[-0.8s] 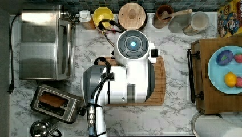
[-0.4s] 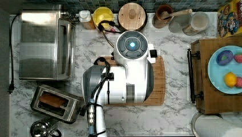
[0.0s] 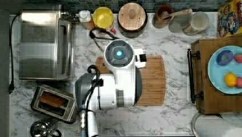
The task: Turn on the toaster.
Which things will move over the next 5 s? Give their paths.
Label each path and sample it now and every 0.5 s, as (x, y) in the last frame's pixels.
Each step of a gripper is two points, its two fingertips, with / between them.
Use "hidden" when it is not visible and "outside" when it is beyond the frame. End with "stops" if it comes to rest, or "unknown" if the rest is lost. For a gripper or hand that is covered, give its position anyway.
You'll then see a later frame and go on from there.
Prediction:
robot gripper: (122, 62)/(122, 66) (103, 78)/(104, 80) (95, 93)/(96, 95) (90, 105)/(91, 107) (88, 114)/(89, 116) (88, 117)/(89, 119) (86, 121)/(88, 122) (85, 118)/(86, 119) (84, 110)/(85, 112) (85, 109)/(86, 111) (85, 108)/(87, 110)

